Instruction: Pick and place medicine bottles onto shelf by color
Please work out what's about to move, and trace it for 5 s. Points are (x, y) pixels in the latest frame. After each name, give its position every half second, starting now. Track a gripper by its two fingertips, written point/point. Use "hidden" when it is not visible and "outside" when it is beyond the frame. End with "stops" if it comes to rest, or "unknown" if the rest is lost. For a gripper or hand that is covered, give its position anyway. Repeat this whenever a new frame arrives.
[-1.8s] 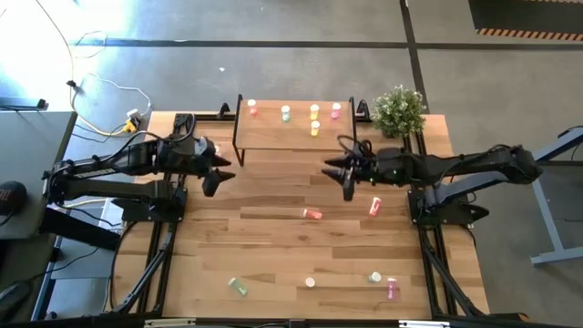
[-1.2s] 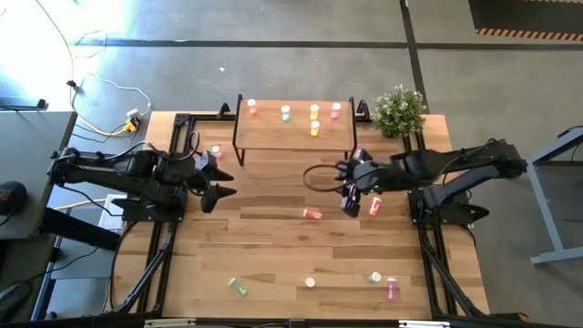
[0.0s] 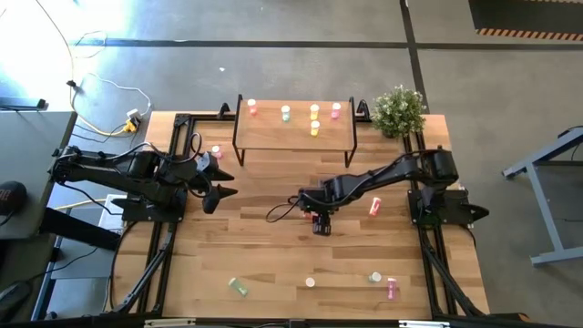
red bottle with white cap: (312, 214) (312, 214) (295, 212) (264, 195) (248, 168) (243, 146) (245, 147) (251, 155) stops
robot's left gripper: (235, 180)/(238, 192) (235, 179)/(238, 192) (234, 178)/(236, 191) (238, 169)/(240, 183) (238, 149)/(241, 164) (231, 131)/(236, 145) (222, 121)/(229, 134) (244, 136)/(248, 148) (247, 145)/(252, 156) stops
robot's right gripper: (316, 220)/(317, 209) (316, 219)/(317, 213) (304, 219)/(305, 215) (264, 200)/(265, 195) (247, 173)/(248, 168) (243, 149)/(245, 144) (251, 155)/(253, 150) (255, 161)/(256, 156) stops

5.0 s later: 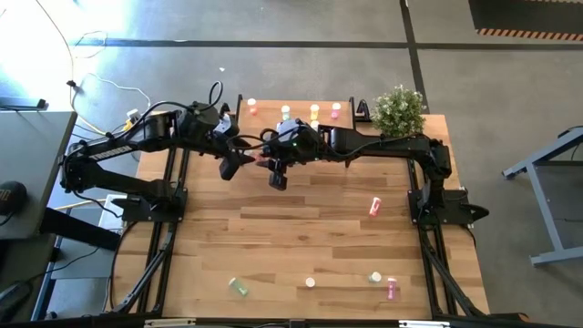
red bottle with white cap: (253, 156) (253, 155) (254, 154) (254, 153) (253, 149) (248, 135) (247, 123) hidden (251, 118) stops
robot's left gripper: (251, 147)/(255, 159) (252, 151)/(254, 157) (254, 151)/(256, 157) (253, 151)/(255, 157) (251, 147)/(253, 153) (245, 129)/(247, 134) (244, 120)/(247, 125) (247, 123)/(250, 127) stops
robot's right gripper: (258, 164)/(259, 159) (258, 164)/(259, 159) (258, 164)/(259, 159) (258, 166)/(260, 157) (261, 164)/(264, 153) (270, 144)/(274, 133) (285, 119)/(290, 110) (290, 116)/(296, 107) stops

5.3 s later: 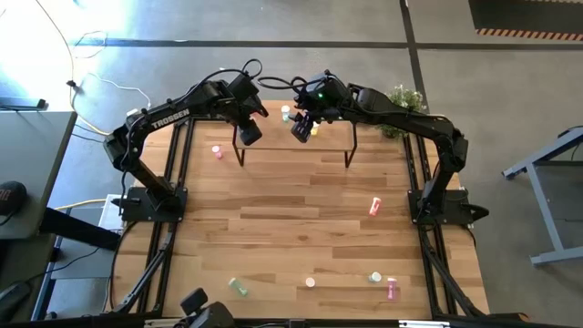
robot's left gripper: (249, 121)/(253, 128) (247, 118)/(253, 127) (243, 116)/(249, 125) (252, 137)/(255, 147) (254, 173)/(254, 184) (258, 201)/(256, 213) (258, 201)/(256, 213) (258, 197)/(259, 207) stops
robot's right gripper: (290, 117)/(295, 108) (291, 119)/(296, 110) (298, 131)/(304, 123) (312, 163)/(316, 154) (325, 208)/(331, 199) (356, 250)/(362, 241) (384, 261)/(390, 252) (383, 272)/(388, 262) (376, 277)/(381, 268) (373, 280)/(378, 271) (375, 280)/(378, 275)

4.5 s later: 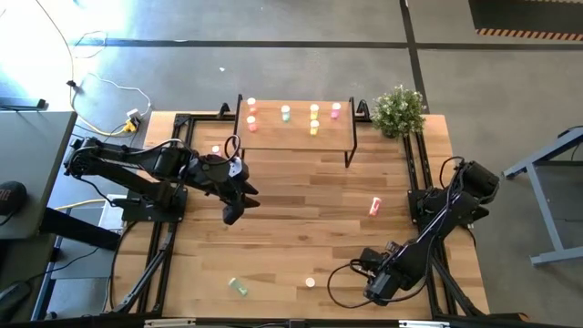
teal bottle with white cap: (374, 277) hidden hidden (304, 229) (291, 159) (300, 112) (297, 102) (291, 114) (287, 128) (283, 136) (278, 140)
robot's left gripper: (259, 194)/(260, 205) (259, 194)/(260, 205) (257, 178)/(258, 188) (243, 161)/(246, 171) (240, 155)/(244, 165) (240, 154)/(244, 163) (240, 154)/(244, 163) (240, 154)/(244, 163) (247, 148)/(250, 158) (262, 143)/(265, 154) (273, 137)/(276, 148)
robot's right gripper: (373, 280)/(378, 271) (375, 280)/(378, 275) (346, 279)/(349, 274) (303, 228)/(307, 225) (293, 159)/(296, 155) (306, 109)/(309, 104) (297, 100)/(300, 94) (295, 123)/(296, 117) (290, 131)/(291, 125) (286, 141)/(286, 135) (281, 142)/(281, 137)

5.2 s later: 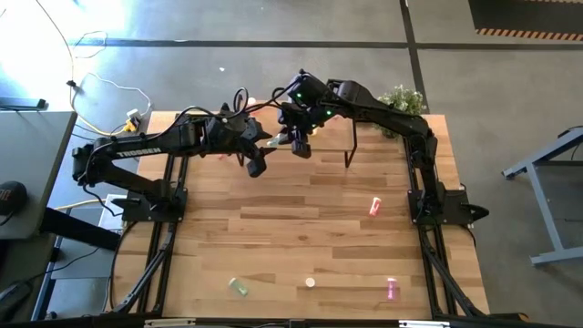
teal bottle with white cap: (276, 140) (274, 139) (274, 139) (274, 139) (277, 129) (278, 107) (273, 88) (271, 84) (271, 84) (273, 85) (284, 97)
robot's left gripper: (273, 137)/(276, 148) (273, 138)/(275, 146) (273, 140)/(274, 146) (273, 140)/(275, 145) (275, 134)/(277, 139) (279, 106)/(281, 112) (278, 93)/(281, 98) (276, 87)/(279, 92) (277, 89)/(280, 94) (277, 89)/(282, 97) (268, 100)/(275, 112)
robot's right gripper: (280, 143)/(280, 137) (279, 142)/(279, 137) (279, 142)/(279, 136) (278, 142)/(279, 133) (282, 125)/(284, 113) (285, 107)/(289, 94) (279, 100)/(284, 88) (272, 94)/(277, 82) (270, 92)/(273, 85) (270, 91)/(272, 86) (286, 100)/(288, 95)

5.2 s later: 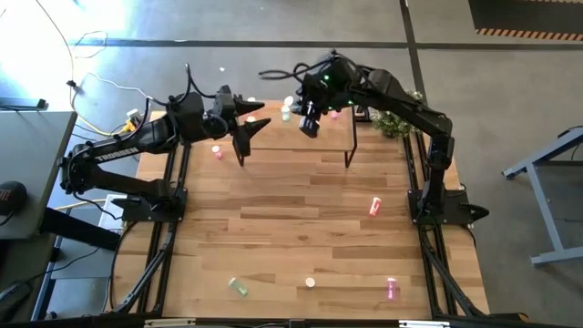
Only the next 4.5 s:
teal bottle with white cap: (291, 104) (286, 140) (282, 155) (281, 159) (280, 160) (280, 160) (279, 159) (278, 155) (272, 133) (266, 104)
robot's left gripper: (266, 105)/(272, 118) (272, 128)/(275, 141) (276, 145)/(277, 157) (277, 154)/(277, 166) (282, 158)/(282, 170) (283, 158)/(283, 166) (283, 159)/(283, 165) (282, 156)/(283, 162) (272, 131)/(273, 136) (265, 103)/(267, 108)
robot's right gripper: (292, 110)/(294, 105) (292, 148)/(292, 143) (286, 163)/(286, 158) (284, 167)/(285, 162) (283, 167)/(284, 163) (284, 168)/(285, 163) (284, 168)/(285, 163) (285, 167)/(286, 155) (296, 141)/(299, 130) (307, 115)/(313, 105)

